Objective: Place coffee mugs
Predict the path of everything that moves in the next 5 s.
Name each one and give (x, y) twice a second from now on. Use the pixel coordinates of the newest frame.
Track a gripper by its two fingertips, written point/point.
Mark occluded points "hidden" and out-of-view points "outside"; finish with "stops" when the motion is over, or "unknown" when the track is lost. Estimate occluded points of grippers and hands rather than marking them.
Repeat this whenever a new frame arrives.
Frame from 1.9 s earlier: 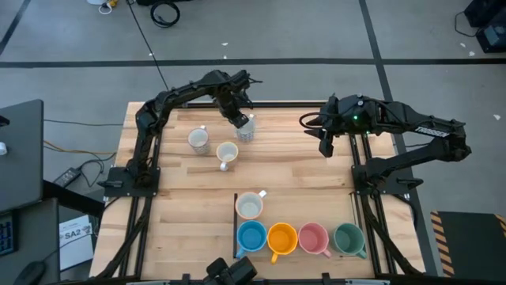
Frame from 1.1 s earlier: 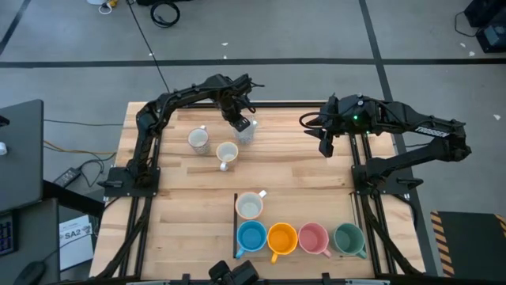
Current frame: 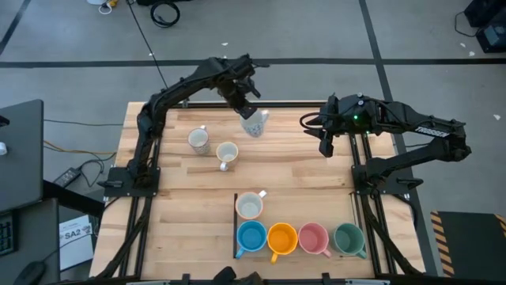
white mug with blue pattern: (254, 123) (269, 141) (280, 168) (283, 180) (283, 191) (282, 199) (282, 203) (282, 205) (281, 206) (281, 204) (283, 201)
robot's left gripper: (245, 114)/(245, 114) (259, 132)/(259, 132) (269, 155)/(269, 155) (271, 165)/(271, 165) (272, 178)/(272, 179) (270, 189)/(271, 189) (270, 192)/(270, 192) (270, 193)/(270, 193) (270, 192)/(271, 193) stops

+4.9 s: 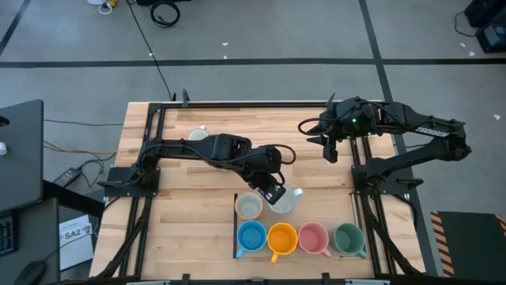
robot's left gripper: (274, 190)/(275, 191) (272, 193)/(273, 194) (271, 191)/(272, 192) (271, 196)/(272, 197) (270, 194)/(273, 197) (271, 184)/(274, 188) (251, 128)/(253, 132) (225, 112)/(227, 116) (227, 136)/(228, 140) (228, 140)/(229, 144) (232, 141)/(233, 146)

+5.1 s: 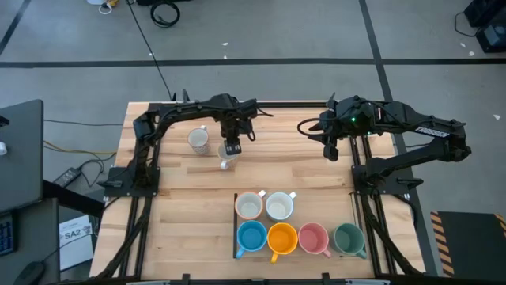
white mug with yellow rim: (229, 154) (240, 150) (253, 143) (265, 141) (275, 141) (277, 146) (279, 151) (280, 152) (283, 156) (286, 159) (286, 162)
robot's left gripper: (233, 141)/(234, 146) (235, 142)/(235, 142) (246, 135)/(247, 136) (257, 135)/(258, 136) (266, 136)/(268, 136) (269, 141)/(270, 141) (270, 147)/(272, 147) (269, 146)/(273, 147) (273, 152)/(277, 153) (275, 159)/(279, 160) (268, 142)/(271, 144)
robot's right gripper: (308, 137)/(309, 131) (308, 137)/(309, 131) (305, 142)/(306, 135) (305, 140)/(306, 134) (305, 139)/(307, 132) (300, 140)/(301, 134) (298, 144)/(299, 138) (298, 144)/(299, 138) (298, 144)/(299, 138) (298, 144)/(299, 138) (299, 147)/(302, 143)

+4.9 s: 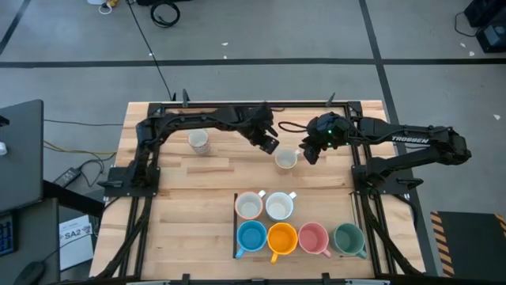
white mug with yellow rim: (286, 162) (286, 162) (286, 162) (287, 162) (292, 165) (305, 155) (318, 151) (317, 169) (312, 188) (310, 199) (309, 202)
robot's right gripper: (299, 145)/(302, 141) (296, 154)/(300, 152) (296, 157)/(300, 155) (293, 159)/(297, 157) (295, 161)/(296, 160) (308, 154)/(309, 153) (326, 145)/(327, 145) (326, 162)/(327, 162) (324, 183)/(325, 183) (318, 193)/(319, 193) (315, 196)/(317, 195)

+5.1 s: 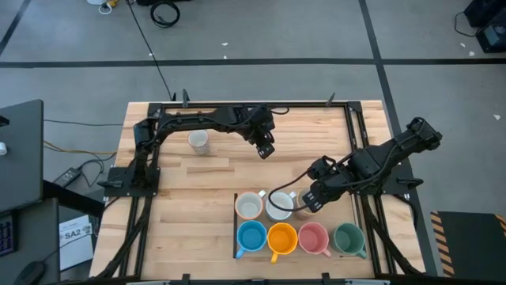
white mug with grey pattern: (199, 141) (199, 141) (199, 141) (199, 141) (199, 141) (199, 141) (199, 141) (199, 141) (199, 141) (203, 142) (216, 142)
robot's left gripper: (268, 142)/(271, 146) (268, 142)/(271, 146) (268, 142)/(271, 146) (268, 142)/(271, 146) (268, 142)/(271, 146) (259, 131)/(261, 136) (221, 120)/(223, 124) (201, 121)/(204, 124) (195, 127)/(198, 130) (196, 138)/(199, 140) (213, 134)/(213, 134)
robot's right gripper: (315, 197)/(317, 196) (314, 198)/(316, 197) (312, 200)/(318, 195) (314, 200)/(319, 195) (320, 186)/(324, 182) (311, 158)/(315, 152) (308, 150)/(310, 144) (310, 152)/(312, 146) (304, 145)/(306, 138) stops

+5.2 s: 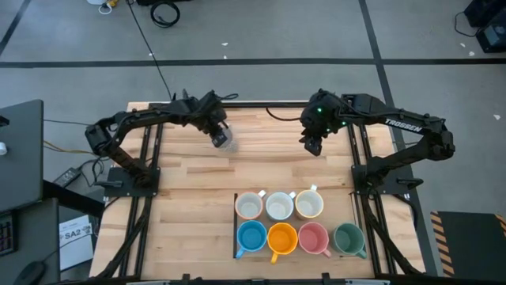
white mug with grey pattern: (226, 139) (247, 131) (260, 131) (261, 142) (261, 150) stops
robot's left gripper: (222, 133)/(222, 133) (241, 120)/(241, 120) (262, 125)/(262, 126) (263, 140)/(263, 140) (260, 142)/(260, 143) (261, 140)/(262, 144) (260, 136)/(262, 142) (248, 131)/(250, 137) (239, 131)/(241, 137) (234, 134)/(236, 141) (232, 137)/(234, 143)
robot's right gripper: (300, 142)/(302, 136) (284, 128)/(286, 122) (284, 127)/(287, 121) (288, 131)/(291, 125) (297, 137)/(299, 131) (297, 137)/(300, 131) (297, 137)/(299, 131) (285, 131)/(287, 124) (265, 136)/(266, 129) (260, 142)/(260, 136) (260, 146)/(260, 140)

